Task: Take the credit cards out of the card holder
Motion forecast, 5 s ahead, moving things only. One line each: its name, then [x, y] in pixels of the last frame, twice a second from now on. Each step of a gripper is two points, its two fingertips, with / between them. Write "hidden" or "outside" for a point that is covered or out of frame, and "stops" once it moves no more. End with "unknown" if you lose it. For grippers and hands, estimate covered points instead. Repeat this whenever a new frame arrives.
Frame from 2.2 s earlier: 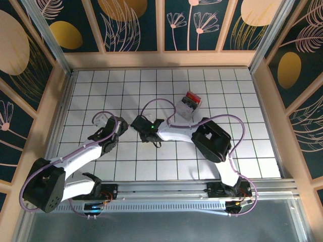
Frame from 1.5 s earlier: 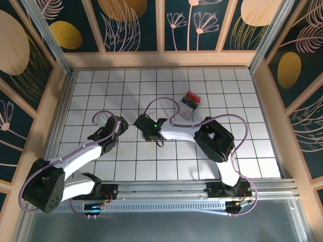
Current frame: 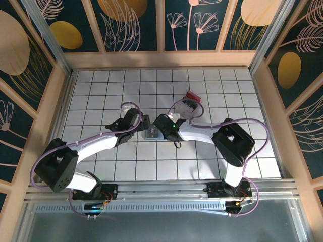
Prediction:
robot's left gripper: [128, 119]/[145, 115] [128, 122]/[145, 119] [125, 128]/[143, 125] [127, 128]/[144, 125] stops
robot's right gripper: [169, 132]/[175, 131] [171, 128]/[176, 127] [162, 125]/[164, 125] [156, 128]/[158, 128] [154, 129]/[156, 129] [154, 131]/[158, 131] [154, 131]/[157, 131] [154, 130]/[157, 130] [154, 129]/[157, 130] stops

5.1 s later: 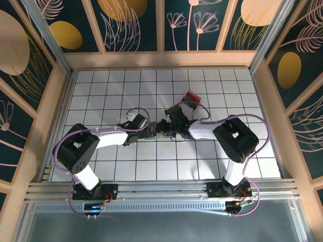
black credit card: [153, 130] [154, 129] [155, 129] [155, 129] [155, 130] [156, 129] [157, 128] [158, 127] [160, 125] [167, 119] [176, 111]
robot's right gripper: [154, 128]/[155, 129] [157, 127]/[158, 128] [157, 127]/[158, 128] [158, 127]/[158, 128] [159, 128]/[159, 128] [158, 127]/[159, 128] [156, 127]/[157, 128] [158, 127]/[158, 127] [163, 125]/[163, 125] [165, 117]/[166, 117] [175, 103]/[175, 103]

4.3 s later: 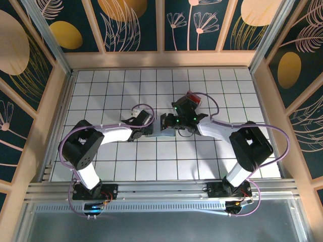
black credit card: [164, 122] [173, 114] [182, 106] [187, 103] [188, 103] [188, 104] [188, 104] [189, 103] hidden hidden hidden
robot's left gripper: [131, 125]/[148, 123] [129, 123]/[146, 122] [129, 121]/[146, 120] [129, 119]/[147, 118] [128, 120]/[146, 119] [128, 120]/[146, 119] [128, 120]/[145, 119] [128, 120]/[145, 119] [120, 119]/[136, 113] [109, 121]/[124, 113] [106, 126]/[121, 116]
robot's right gripper: [164, 121]/[164, 121] [171, 108]/[171, 107] [182, 98]/[182, 98] [189, 95]/[189, 95] [190, 98]/[190, 98] [189, 101]/[189, 101] [188, 102]/[191, 100] [193, 93]/[196, 91] [184, 95]/[190, 94] [158, 118]/[165, 117] [144, 125]/[156, 122]

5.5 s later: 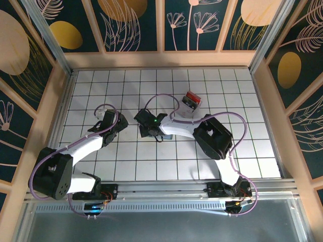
robot's left gripper: [106, 127]/[121, 117] [107, 127]/[121, 117] [107, 126]/[121, 116] [107, 125]/[121, 116] [107, 125]/[121, 116] [110, 123]/[126, 115] [120, 122]/[137, 117] [122, 125]/[138, 121] [122, 128]/[138, 124] [119, 129]/[136, 123] [119, 129]/[135, 124]
robot's right gripper: [143, 131]/[155, 127] [145, 130]/[151, 129] [145, 130]/[150, 128] [149, 128]/[156, 125] [157, 126]/[164, 124] [165, 127]/[171, 126] [170, 122]/[175, 121] [163, 118]/[166, 118] [151, 125]/[154, 124] [146, 129]/[152, 127] [149, 129]/[151, 128]

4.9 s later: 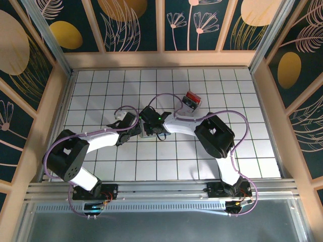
robot's left gripper: [119, 129]/[135, 124] [119, 129]/[135, 124] [123, 126]/[140, 122] [123, 128]/[140, 124] [123, 128]/[140, 125] [123, 128]/[140, 125] [123, 127]/[140, 124] [123, 127]/[140, 124] [123, 128]/[139, 124] [116, 124]/[133, 118] [106, 128]/[122, 120]
robot's right gripper: [148, 129]/[151, 128] [148, 128]/[153, 127] [150, 126]/[155, 125] [149, 126]/[153, 126] [148, 127]/[153, 126] [149, 127]/[154, 126] [149, 126]/[153, 126] [149, 126]/[152, 127] [150, 126]/[154, 126] [144, 125]/[150, 123] [142, 133]/[150, 129]

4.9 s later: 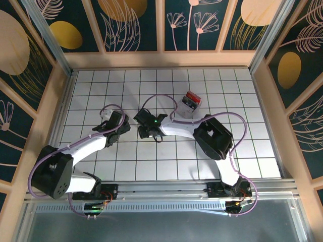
robot's left gripper: [107, 128]/[123, 120] [106, 129]/[122, 121] [106, 129]/[122, 121] [107, 128]/[123, 120] [111, 127]/[127, 120] [121, 128]/[138, 124] stops
robot's right gripper: [141, 132]/[149, 128] [144, 131]/[149, 130] [146, 130]/[148, 129] [145, 126]/[146, 126] [146, 126]/[149, 126] [147, 124]/[150, 124] [147, 126]/[151, 126] stops

